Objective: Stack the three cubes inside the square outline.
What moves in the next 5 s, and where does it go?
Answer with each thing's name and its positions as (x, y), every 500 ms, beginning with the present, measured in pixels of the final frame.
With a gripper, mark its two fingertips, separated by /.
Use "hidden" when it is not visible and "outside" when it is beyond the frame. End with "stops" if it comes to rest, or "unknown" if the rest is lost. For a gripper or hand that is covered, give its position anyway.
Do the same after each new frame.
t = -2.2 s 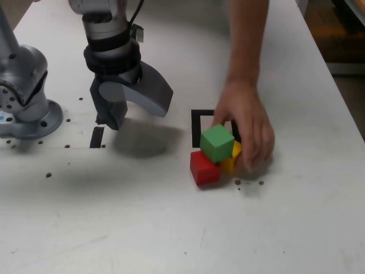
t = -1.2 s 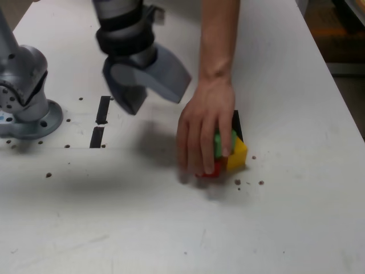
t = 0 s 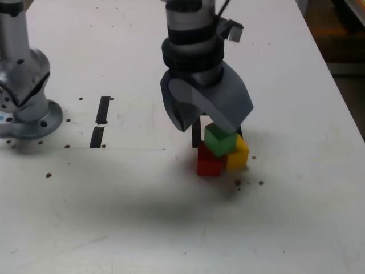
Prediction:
green cube: (221, 138) (219, 139) (212, 135) (190, 95) (166, 79) (161, 96) (164, 105) (165, 106) (165, 106) (165, 106) hidden
gripper: (245, 147)/(196, 127) (239, 164)/(202, 146) (213, 151)/(204, 146) (197, 94)/(188, 91) (166, 90)/(155, 89) (181, 113)/(153, 109) (190, 116)/(148, 107) (197, 111)/(157, 96) (187, 121)/(153, 93) (192, 139)/(166, 101) (196, 178)/(176, 133)

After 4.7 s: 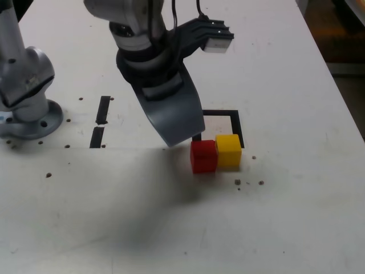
red cube: (204, 157) hidden hidden hidden (216, 168) (218, 172) stops
gripper: (195, 156)/(173, 114) (196, 191)/(177, 145) (209, 192)/(186, 147) (201, 202)/(182, 162) (192, 194)/(187, 185) (191, 204)/(188, 200) (190, 200)/(187, 197) (199, 170)/(171, 157) (230, 168)/(181, 157) (239, 193)/(182, 178) (259, 206)/(201, 190)

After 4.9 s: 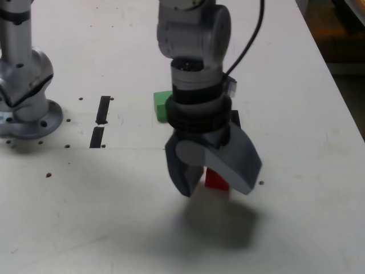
red cube: (219, 172) (219, 172) (218, 173) (197, 146) (177, 120) (176, 114) (206, 139) (207, 125) (217, 117) (214, 114) (215, 117)
yellow cube: hidden hidden hidden hidden hidden (236, 153) (253, 157) (261, 160) stops
gripper: (260, 204)/(201, 189) (245, 196)/(195, 180) (220, 190)/(200, 183) (195, 186)/(186, 183) (166, 123)/(157, 120) (168, 129)/(159, 125) (195, 155)/(186, 151) (210, 143)/(200, 140) (219, 136)/(209, 134) (223, 131)/(208, 130) (243, 136)/(208, 133)

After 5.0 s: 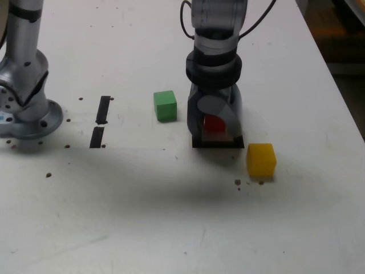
yellow cube: (261, 160) (261, 160) (261, 160) (261, 160) (261, 160) (261, 160) (260, 160) (259, 160) (258, 161) (245, 127) (233, 110)
gripper: (243, 136)/(208, 133) (240, 133)/(197, 128) (245, 99)/(191, 93) (271, 120)/(210, 114) (285, 153)/(225, 140) (290, 169)/(235, 155) (289, 175)/(244, 163) (256, 164)/(252, 163) (250, 165)/(248, 164) (246, 137)/(243, 136) (212, 96)/(210, 96)

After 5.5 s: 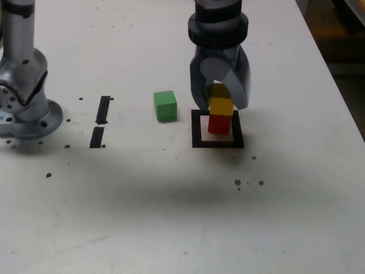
green cube: (165, 106) (165, 106) (165, 106) (165, 106) (165, 106) (165, 106) (165, 106) (165, 106) (165, 106) (164, 70) (190, 56)
yellow cube: (221, 99) (220, 103) (220, 106) (224, 108) stops
gripper: (221, 105)/(218, 105) (229, 112)/(216, 111) (262, 119)/(215, 113) (258, 100)/(203, 97) (219, 83)/(166, 82) (197, 95)/(147, 94) (196, 109)/(152, 105) (180, 113)/(157, 111) (163, 109)/(156, 108) (162, 71)/(156, 71) (191, 62)/(184, 61)

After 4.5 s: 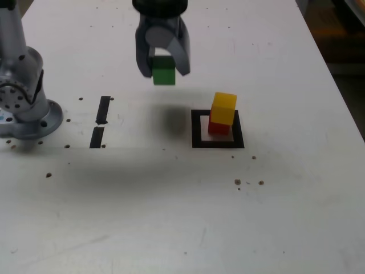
green cube: (164, 70) (190, 56) (209, 73) (222, 81) (223, 82) (222, 85) (226, 91) stops
gripper: (162, 71)/(156, 71) (191, 62)/(184, 61) (212, 78)/(202, 77) (229, 87)/(213, 84) (236, 89)/(214, 85) (245, 94)/(213, 88) (261, 97)/(213, 88) (245, 70)/(192, 64) (185, 79)/(134, 72) (173, 97)/(123, 90) (173, 103)/(124, 95)

